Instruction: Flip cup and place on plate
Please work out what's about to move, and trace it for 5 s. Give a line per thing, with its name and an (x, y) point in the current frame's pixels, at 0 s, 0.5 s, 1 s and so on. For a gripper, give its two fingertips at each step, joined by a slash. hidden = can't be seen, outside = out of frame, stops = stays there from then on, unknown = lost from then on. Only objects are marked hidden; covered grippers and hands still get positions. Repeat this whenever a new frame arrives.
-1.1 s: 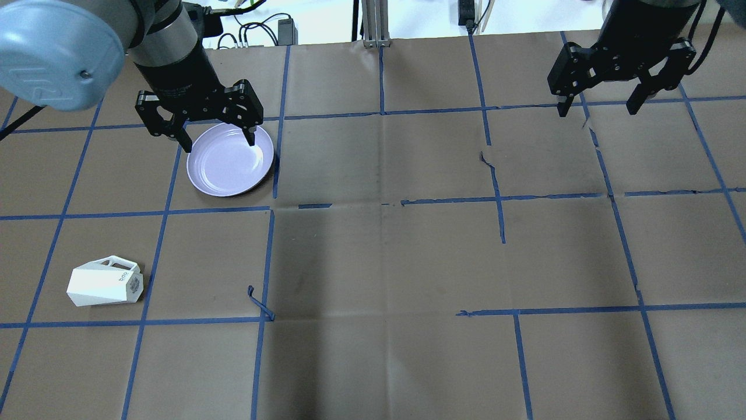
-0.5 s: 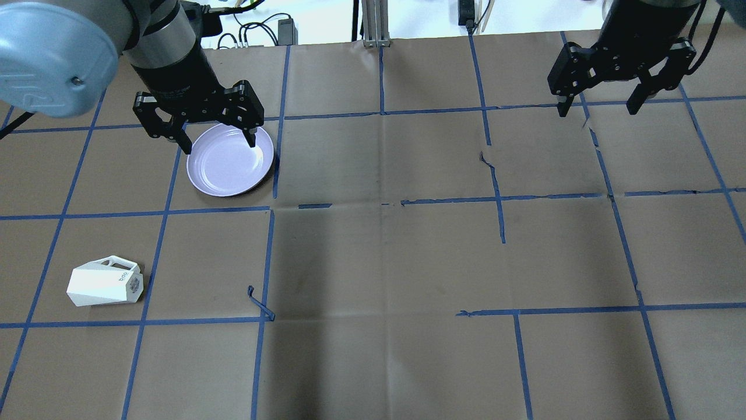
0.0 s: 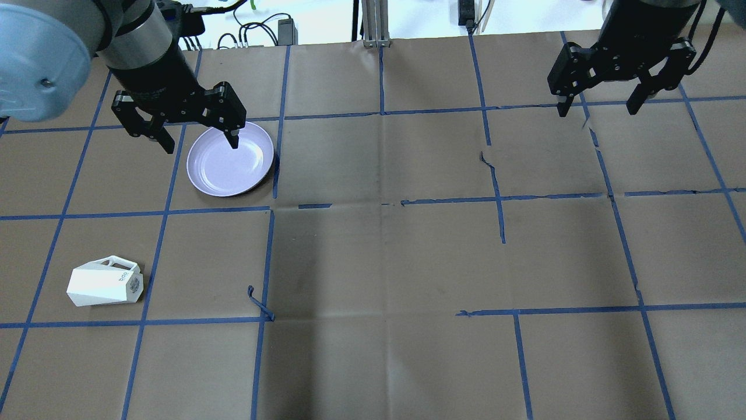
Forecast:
white faceted cup: (105, 282) (105, 282) (105, 282) (105, 282) (105, 282) (105, 282) (105, 282) (105, 282) (98, 278) (90, 273) (92, 246)
robot's left gripper: (175, 148)/(234, 143) (94, 145)/(151, 140) outside/(20, 174) outside outside (12, 267)/(11, 266) (67, 283)/(51, 279) (91, 283)/(67, 275) (96, 283)/(81, 279) (81, 276)/(80, 276) (22, 247)/(21, 246)

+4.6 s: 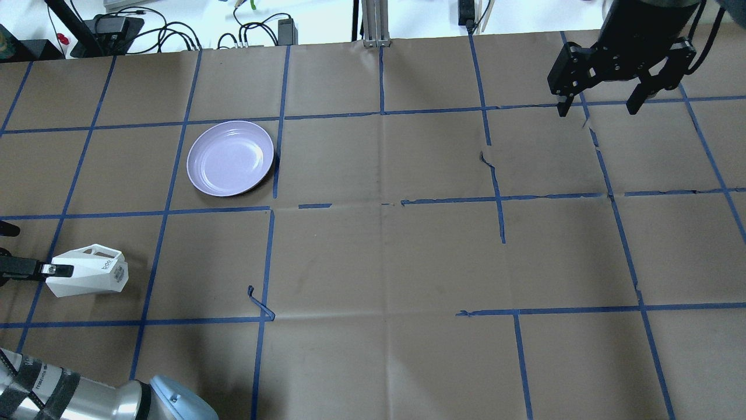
white faceted cup: (89, 272) (93, 239) (98, 206) (116, 169) (162, 134) (190, 133) (206, 144) (217, 155) (223, 160) stops
robot's left gripper: (72, 271)/(71, 271) (8, 240)/(7, 239) (24, 220)/(23, 219) (113, 162)/(113, 161) (181, 125)/(183, 125) (205, 125)/(206, 125) (231, 146)/(232, 146) (237, 156)/(238, 156) (225, 154)/(247, 157) (199, 142)/(243, 145) (176, 150)/(230, 146)

